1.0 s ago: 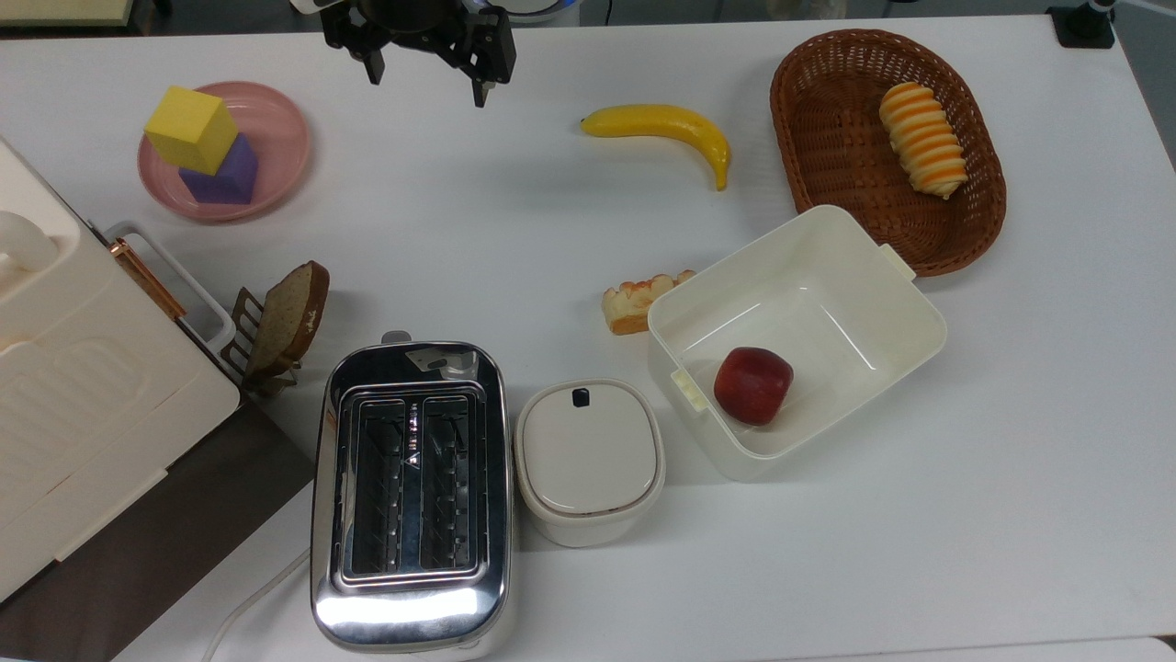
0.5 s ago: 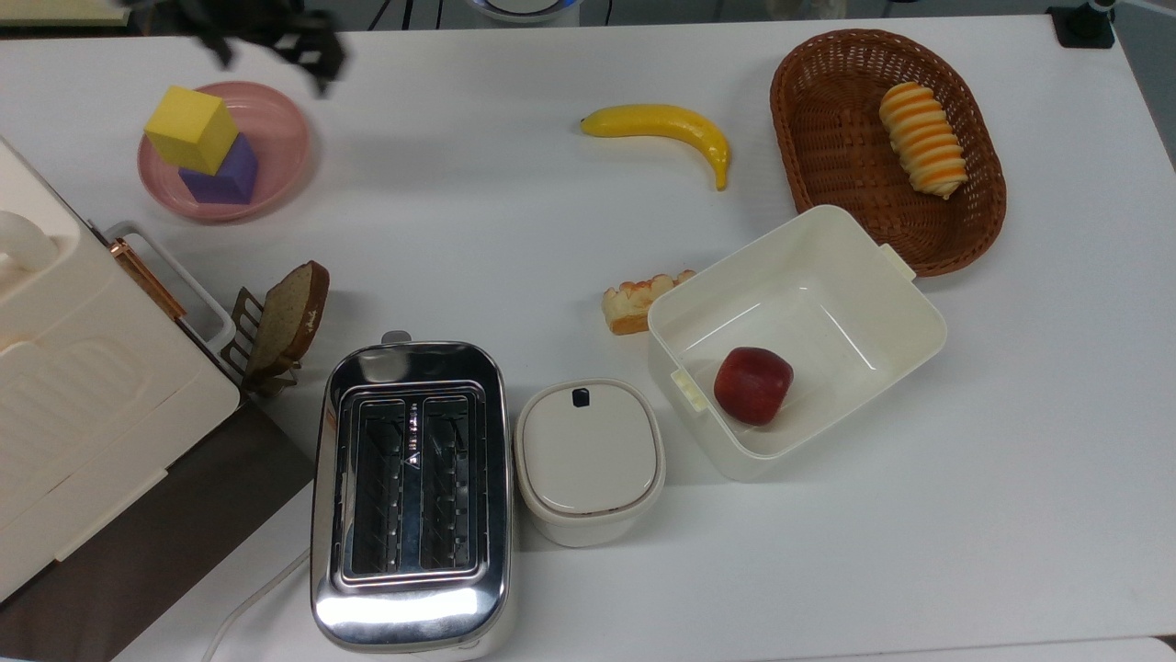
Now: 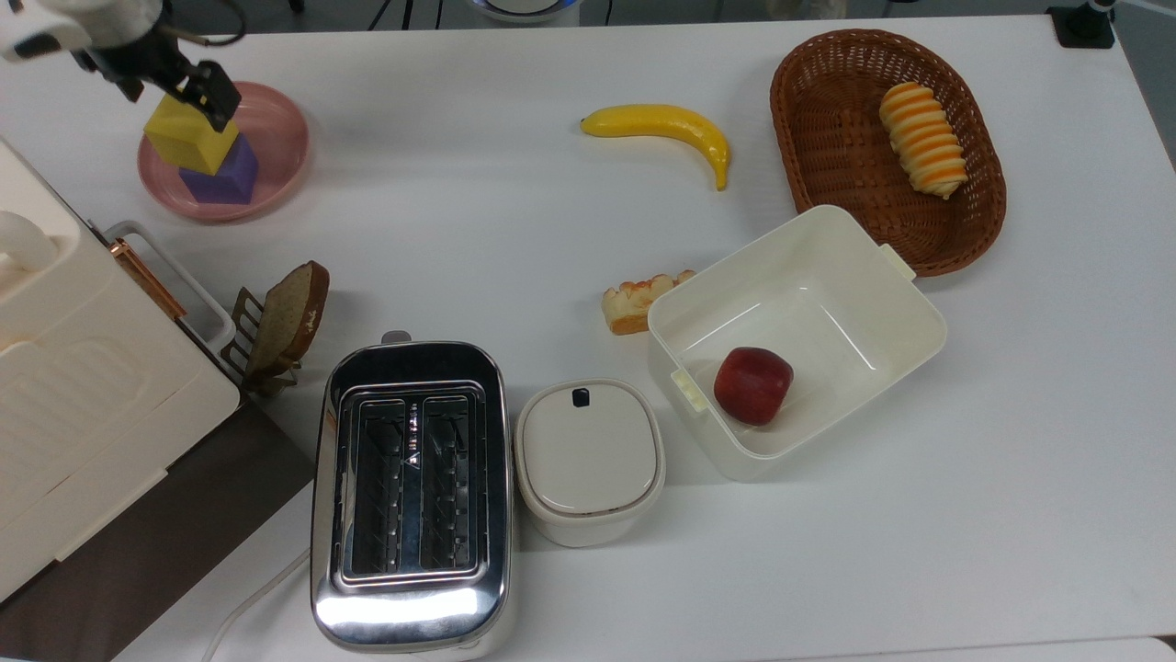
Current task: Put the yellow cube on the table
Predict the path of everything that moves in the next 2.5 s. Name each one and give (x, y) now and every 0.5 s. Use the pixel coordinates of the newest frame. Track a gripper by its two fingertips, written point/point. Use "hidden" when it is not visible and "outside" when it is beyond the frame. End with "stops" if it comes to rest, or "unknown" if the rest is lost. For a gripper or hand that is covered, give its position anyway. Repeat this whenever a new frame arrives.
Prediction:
yellow cube: (191, 131) (191, 131) (220, 101) (381, 153) (394, 222) (379, 219)
gripper: (139, 95)/(219, 123) (156, 121)/(233, 146) (192, 90)/(241, 97) (364, 138)/(414, 147) (395, 179)/(475, 200) (401, 129)/(492, 151)

